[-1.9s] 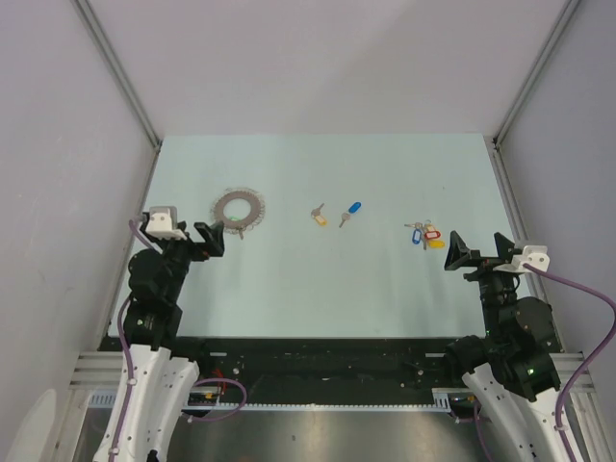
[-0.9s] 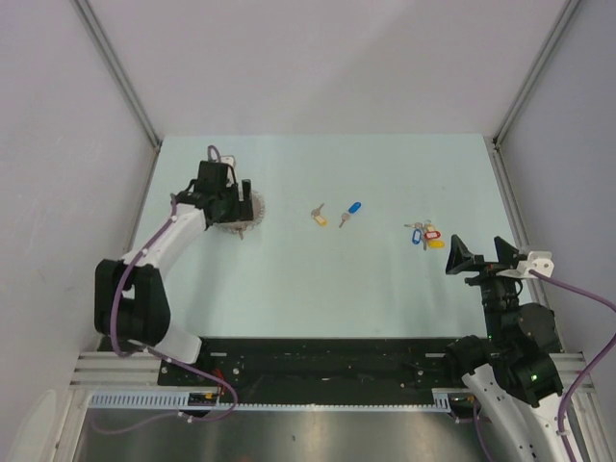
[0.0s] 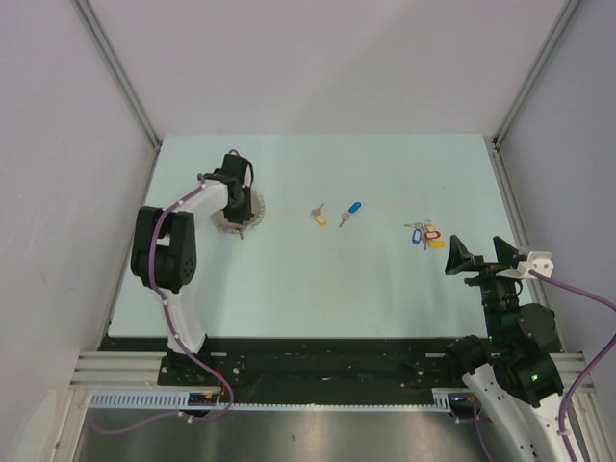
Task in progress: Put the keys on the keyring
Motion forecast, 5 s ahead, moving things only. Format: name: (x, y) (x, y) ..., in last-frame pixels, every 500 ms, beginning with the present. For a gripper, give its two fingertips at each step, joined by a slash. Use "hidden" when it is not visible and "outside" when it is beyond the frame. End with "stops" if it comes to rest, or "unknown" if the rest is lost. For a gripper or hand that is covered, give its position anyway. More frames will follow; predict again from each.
large metal keyring disc with small rings: (238, 209) (238, 209) (239, 210) (255, 220) (277, 234) (296, 245) (312, 255) (318, 260) (320, 264) (324, 255) (324, 262)
robot's left gripper: (243, 223)/(246, 222) (243, 224)/(245, 224) (244, 220)/(244, 220) (236, 211)/(236, 211) (265, 208)/(265, 208) (294, 221)/(294, 221) (312, 229)/(312, 229) (318, 234)/(318, 234) (320, 235)/(321, 237) (301, 225)/(317, 249) (296, 224)/(313, 251)
robot's right gripper: (454, 234)/(494, 236) (454, 235)/(494, 235) (452, 235)/(492, 235) (421, 238)/(457, 227) (360, 249)/(381, 230) (319, 258)/(332, 235) (323, 239)/(328, 226) (320, 239)/(322, 232) (320, 239)/(320, 239) stops

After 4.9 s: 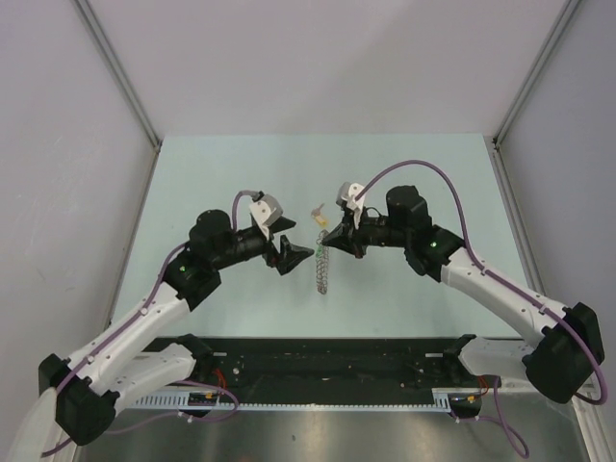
large metal keyring disc with small rings: (322, 262) (329, 263) (322, 267) (322, 272) (328, 275) (327, 276) (325, 277) (320, 276) (315, 268) (294, 261) (274, 256)
robot's left gripper: (296, 225)/(313, 250) (293, 233)/(306, 264) (308, 237)/(316, 262) (320, 252)/(322, 262) (324, 253)/(325, 260) (325, 257)/(326, 260) (325, 260)/(325, 260) (321, 260)/(321, 260) (316, 251)/(316, 251) (281, 242)/(281, 242) (266, 239)/(266, 239)
robot's right gripper: (323, 240)/(323, 240) (328, 238)/(328, 238) (329, 250)/(329, 250) (328, 252)/(328, 252) (327, 255)/(327, 255) (326, 256)/(326, 256) (327, 260)/(328, 252) (339, 256)/(344, 244) (338, 248)/(344, 237) (389, 228)/(401, 227) (430, 237)/(437, 240)

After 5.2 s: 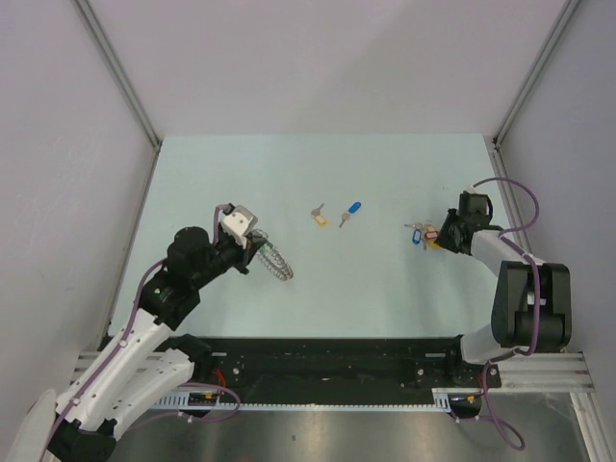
key with solid yellow tag: (433, 243) (433, 243) (435, 243) (420, 253) (410, 260) (393, 271) (363, 271) stops
robot's right gripper: (436, 240)/(440, 242) (433, 238)/(435, 240) (435, 239)/(435, 239) (430, 244)/(430, 244) (419, 250)/(419, 250) (389, 268)/(389, 268) (354, 270)/(355, 269) (344, 265)/(347, 256) (361, 265)/(365, 258) (355, 269)/(358, 263) (356, 270)/(359, 265)

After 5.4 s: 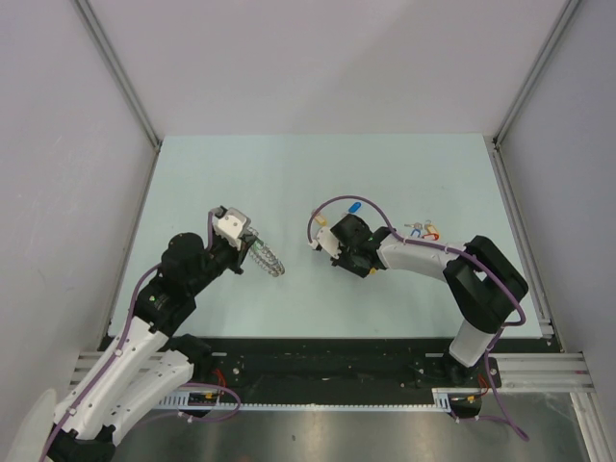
large metal keyring disc with small rings: (265, 251) (266, 252) (268, 252) (269, 253) (289, 251) (309, 251) (313, 261) (316, 267) (317, 271) stops
key with solid yellow tag: (366, 269) (362, 265) (357, 260) (352, 254) (350, 249) (347, 246) (338, 255) (329, 259) (326, 262) stops
robot's left gripper: (254, 236)/(254, 236) (255, 236)/(255, 236) (255, 236)/(255, 236) (259, 237)/(259, 237) (285, 238)/(285, 238) (307, 234)/(307, 234) (311, 244)/(311, 244) (314, 252)/(314, 252) (315, 256)/(315, 256) stops
robot's right gripper: (358, 268)/(359, 266) (358, 268)/(359, 266) (358, 266)/(358, 266) (356, 251)/(356, 251) (356, 230)/(356, 230) (348, 237)/(348, 237) (339, 247)/(339, 247) (326, 254)/(326, 254) (324, 256)/(324, 256) stops

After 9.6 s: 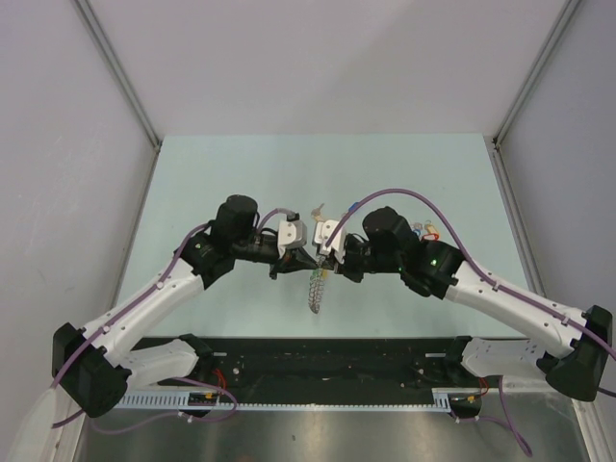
large metal keyring disc with small rings: (317, 281) (319, 280) (323, 277) (324, 274) (324, 274) (324, 274) (324, 273) (322, 275) (322, 275) (320, 269) (319, 262)
robot's left gripper: (317, 267)/(317, 267) (319, 265)/(319, 265) (322, 261)/(322, 261) (323, 258)/(323, 258) (323, 259)/(323, 259) (323, 258)/(323, 258) (323, 258)/(323, 258) (322, 259)/(322, 259) (321, 258)/(321, 258) (321, 252)/(321, 252) (322, 246)/(322, 246)
robot's right gripper: (322, 265)/(322, 265) (318, 265)/(319, 259) (335, 256)/(338, 245) (337, 260)/(339, 251) (332, 259)/(333, 254) (332, 259)/(332, 255) (331, 256)/(331, 256) (329, 259)/(329, 259) (327, 264)/(327, 264) (326, 261)/(326, 261) (325, 257)/(325, 255)

